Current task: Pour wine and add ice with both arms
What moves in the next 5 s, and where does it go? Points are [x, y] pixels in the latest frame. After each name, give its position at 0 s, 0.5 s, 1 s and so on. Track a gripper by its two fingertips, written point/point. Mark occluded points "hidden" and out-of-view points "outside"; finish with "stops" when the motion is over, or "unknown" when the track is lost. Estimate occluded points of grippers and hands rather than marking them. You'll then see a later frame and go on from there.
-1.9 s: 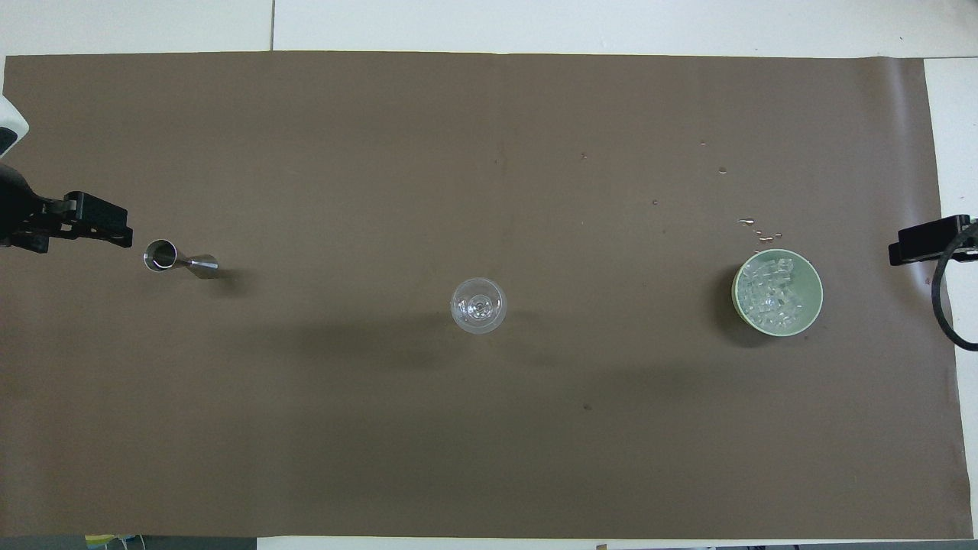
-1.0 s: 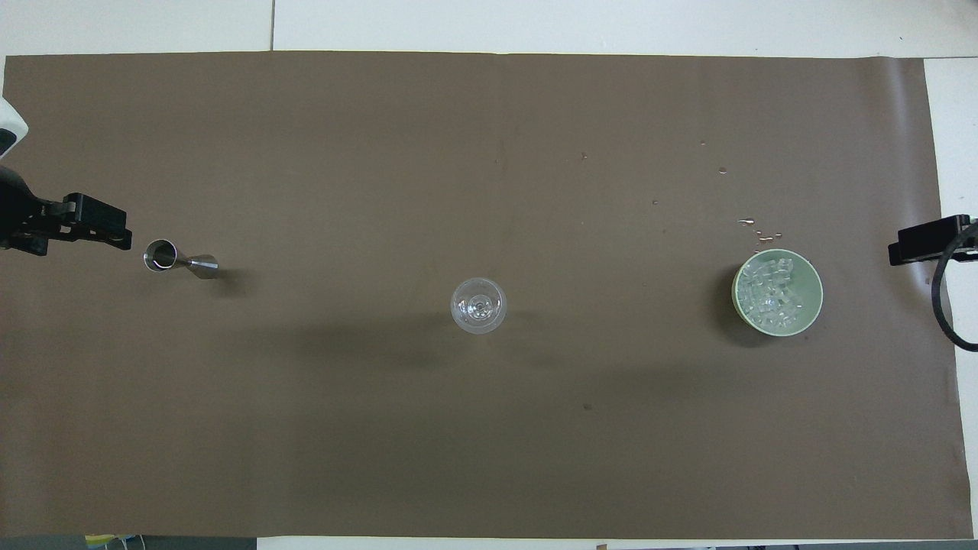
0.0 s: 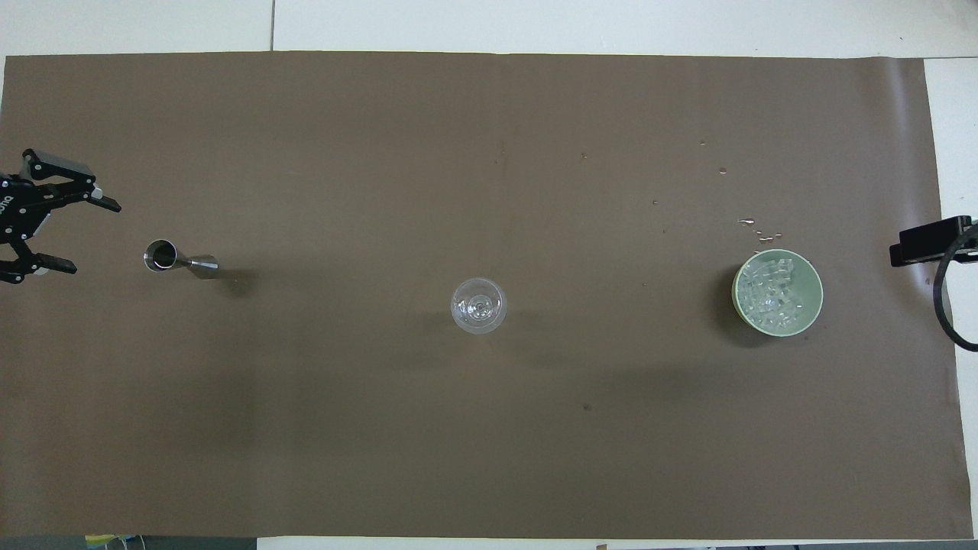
robot's left gripper: [113, 208]/[71, 265] [84, 170]/[86, 231] [85, 180]/[93, 234] [113, 206]/[116, 259] [116, 217]/[124, 268] [143, 229]/[158, 281] [182, 233]/[200, 282] [183, 229]/[202, 276] [179, 229]/[197, 277] [180, 229]/[198, 276] [195, 245]/[200, 257]

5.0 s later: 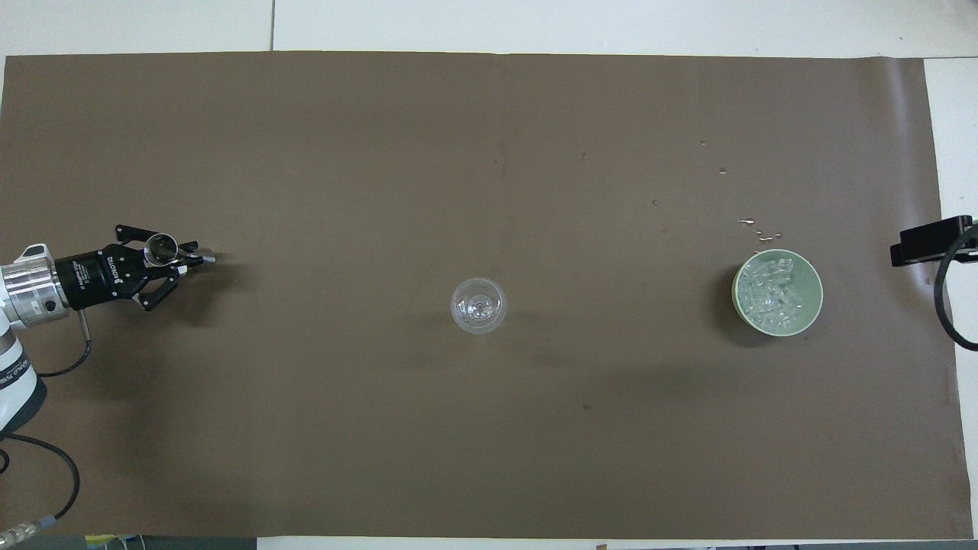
steel jigger: [177, 254] [180, 249] [218, 245] [307, 267] [390, 279] [430, 294] [441, 297] [447, 299] stops
robot's left gripper: [195, 244]/[200, 258] [196, 242]/[200, 254] [241, 237]/[243, 251] [329, 269]/[328, 286] [404, 279]/[404, 295] [424, 288]/[423, 304] [426, 287]/[425, 302] [428, 283]/[425, 298] stops
robot's right gripper: outside/[900, 255] outside/[900, 255] outside/[900, 255] outside/[900, 255] outside/[900, 255] outside/[901, 255] outside/[901, 255] outside/[903, 255] outside/[898, 265] [883, 290]/[814, 292] [839, 296]/[782, 300]

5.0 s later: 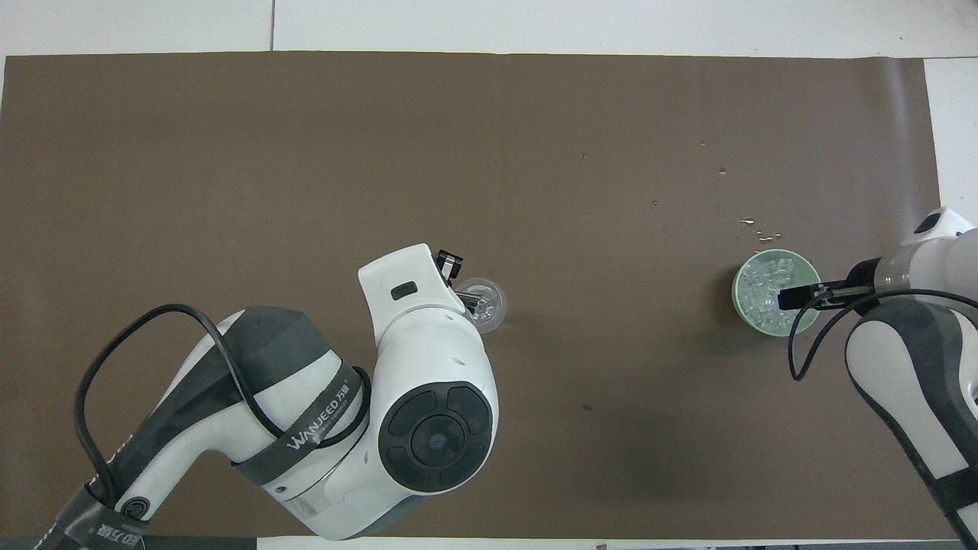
steel jigger: [455, 302] [436, 288] [376, 250] [255, 199] [196, 200] [173, 198] [171, 192] [164, 209] [169, 239] [178, 255] [179, 255]
robot's left gripper: [430, 279]/[424, 294] [415, 270]/[411, 286] [372, 242]/[371, 258] [260, 196]/[264, 211] [205, 200]/[210, 212] [185, 193]/[191, 204] [188, 183]/[194, 194] [179, 199]/[185, 210] [185, 232]/[190, 243] [188, 248]/[199, 280] [149, 255]/[155, 311]
robot's right gripper: [842, 296]/[783, 301] [815, 291]/[770, 298] [799, 296]/[766, 302] [783, 294]/[754, 300] [783, 300]/[754, 305] [783, 304]/[757, 309] [783, 303]/[758, 307] stops

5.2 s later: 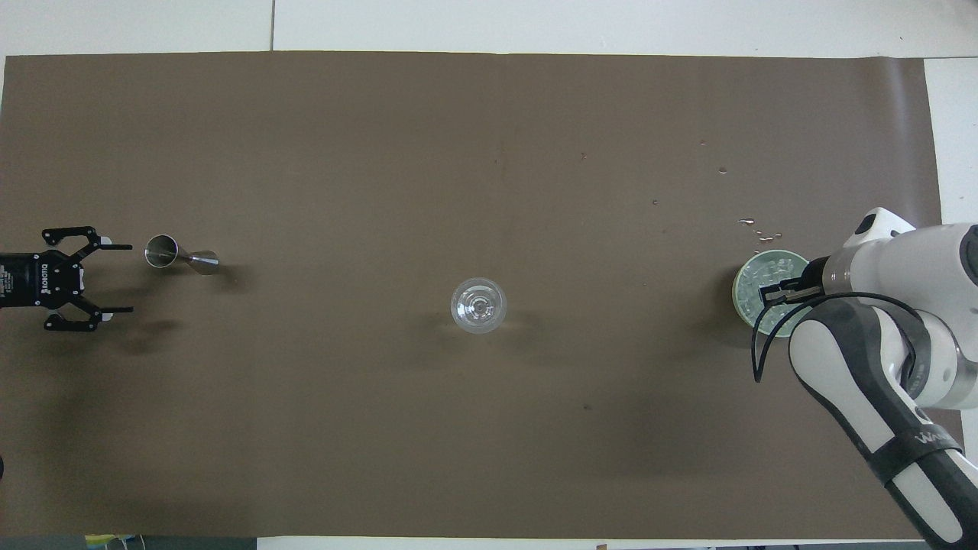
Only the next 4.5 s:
robot's left gripper: [127, 249]/[128, 305] [74, 228]/[62, 278] [90, 214]/[42, 247] [144, 216]/[71, 227] [125, 231]/[43, 235] [123, 246]/[41, 249] stops
robot's right gripper: [780, 290]/[764, 293] [731, 245]/[711, 247] [543, 257]/[522, 255] [482, 292]/[462, 290] [488, 297]/[468, 295] [490, 308]/[456, 305] [565, 267]/[518, 259] [789, 242]/[713, 234] [953, 262]/[873, 256] outside/[898, 252]

